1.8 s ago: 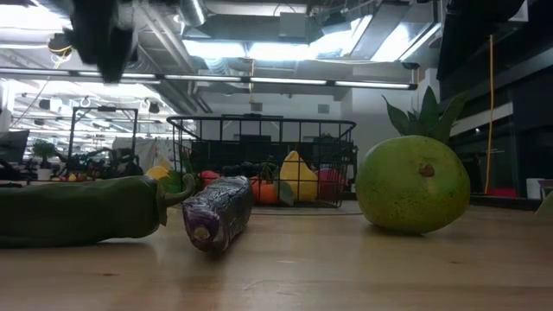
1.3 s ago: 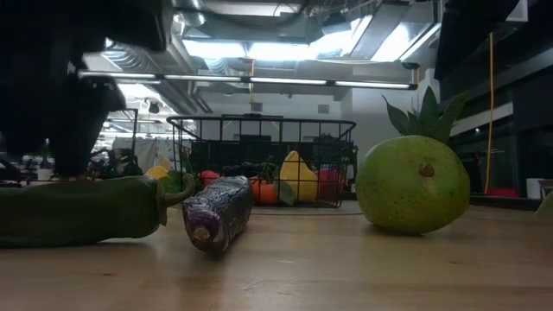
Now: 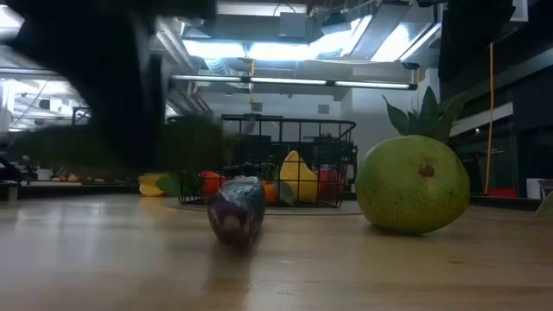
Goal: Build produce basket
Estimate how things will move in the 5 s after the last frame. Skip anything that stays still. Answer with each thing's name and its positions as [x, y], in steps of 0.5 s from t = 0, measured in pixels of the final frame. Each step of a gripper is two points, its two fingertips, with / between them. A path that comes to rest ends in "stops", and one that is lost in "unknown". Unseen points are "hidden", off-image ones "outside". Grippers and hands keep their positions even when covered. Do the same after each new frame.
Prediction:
green chili pepper: [121, 145] [197, 7] [216, 29] [224, 44] [233, 58] [241, 82] [245, 131] [243, 171] stops
robot's left gripper: [157, 166]/[152, 165] [216, 18]/[215, 18] [224, 39]/[224, 39] [205, 41]/[207, 41] [237, 50]/[239, 49] [256, 95]/[258, 94] [255, 113]/[262, 108] [188, 102]/[189, 96] [142, 39]/[143, 22] [123, 30]/[103, 10] [121, 87]/[98, 84]
robot's right gripper: [436, 87]/[439, 88] [436, 87]/[439, 88] [437, 87]/[440, 88] [441, 88]/[444, 90] [441, 88]/[443, 90] [441, 88]/[443, 90] [441, 88]/[443, 90] [441, 88]/[443, 90] [434, 85]/[437, 88] [431, 94]/[434, 95] [431, 101]/[434, 101]

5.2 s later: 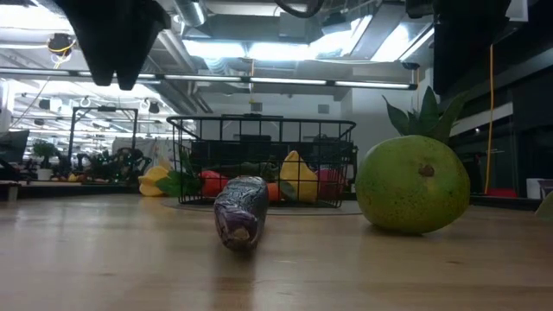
purple eggplant: [241, 213] [241, 213] [241, 213] [241, 213] [242, 218] [243, 223] [252, 219] [243, 213] [221, 63] [228, 103] [235, 143]
robot's left gripper: [129, 90]/[110, 88] [205, 64]/[188, 46] [239, 96]/[195, 71] [242, 178]/[201, 176] [257, 182]/[215, 193] [252, 214]/[204, 229] [243, 234]/[209, 249] [213, 235]/[200, 239] [223, 82]/[214, 80] [257, 59]/[257, 57] [255, 92]/[257, 88]
robot's right gripper: [431, 101]/[434, 101] [431, 101]/[434, 102] [431, 101]/[434, 101] [430, 101]/[434, 101] [430, 101]/[434, 101] [430, 101]/[434, 101] [430, 101]/[433, 101] [430, 101]/[433, 101] [437, 114]/[440, 113] [449, 128]/[451, 128] [450, 128]/[452, 128]

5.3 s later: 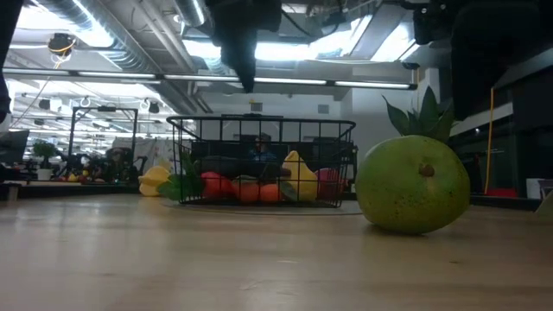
robot's left gripper: [250, 91]/[250, 86] [164, 83]/[158, 80] [151, 33]/[145, 27] [168, 33]/[163, 20] [171, 96]/[153, 83] [160, 82]/[141, 65] [158, 86]/[139, 68] [157, 87]/[138, 70] [157, 87]/[138, 70] [157, 88]/[138, 71] [155, 93]/[136, 77]
robot's right gripper: [450, 128]/[452, 128] [450, 128]/[452, 128] [452, 127]/[453, 129] [449, 126]/[450, 128] [447, 126]/[448, 127] [429, 120]/[432, 123] [494, 73]/[482, 95] outside outside outside/[535, 190] outside

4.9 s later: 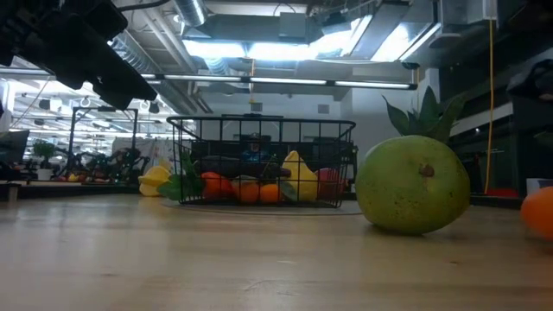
cluster of oranges with leaves: [546, 213] [547, 213] [545, 214] [541, 215] [530, 210] [517, 206] [508, 194] [465, 116] [365, 46] [285, 92] [273, 154]
green pear: [412, 185] [412, 185] [412, 185] [412, 185] [409, 185] [407, 185] [402, 185] [391, 186] stops
robot's right gripper: outside outside outside/[522, 149] [538, 153]/[524, 159] [549, 206]/[535, 204] [475, 202]/[469, 200] [458, 210]/[457, 209] [457, 146]/[457, 146] [338, 52]/[338, 52] [282, 91]/[284, 90] [277, 79]/[285, 86]

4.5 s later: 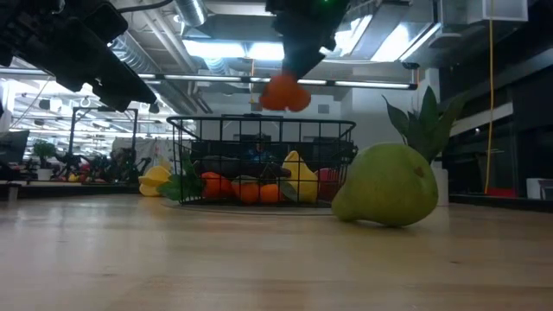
cluster of oranges with leaves: [285, 92] [273, 154] [270, 166] stops
green pear: [389, 187] [389, 187] [389, 187] [372, 186] [362, 184] [363, 185] [364, 185] [367, 185] [370, 185] [373, 185] [368, 185]
robot's right gripper: [282, 91]/[284, 90] [277, 79]/[285, 86] [349, 82]/[343, 97] [398, 193]/[395, 192] [369, 164]/[378, 157] [337, 142]/[346, 136] [320, 146]/[328, 142] [384, 197]/[389, 186] [428, 175]/[436, 163] [404, 163]/[413, 152] [370, 191]/[377, 182]

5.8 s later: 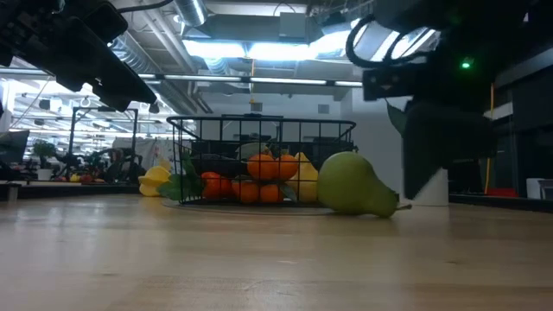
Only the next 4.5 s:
green pear: [355, 186] [355, 186] [355, 186] [355, 186] [355, 186] [353, 186] [353, 185] [299, 121] [257, 55] [230, 120]
robot's right gripper: [393, 205]/[396, 196] [430, 129]/[436, 126] [419, 182]/[425, 184] [392, 201]/[399, 201] [387, 222]/[394, 219] [383, 221]/[390, 218] [388, 220]/[388, 220] [351, 168]/[351, 168] [293, 59]/[293, 59] [277, 77]/[283, 78]

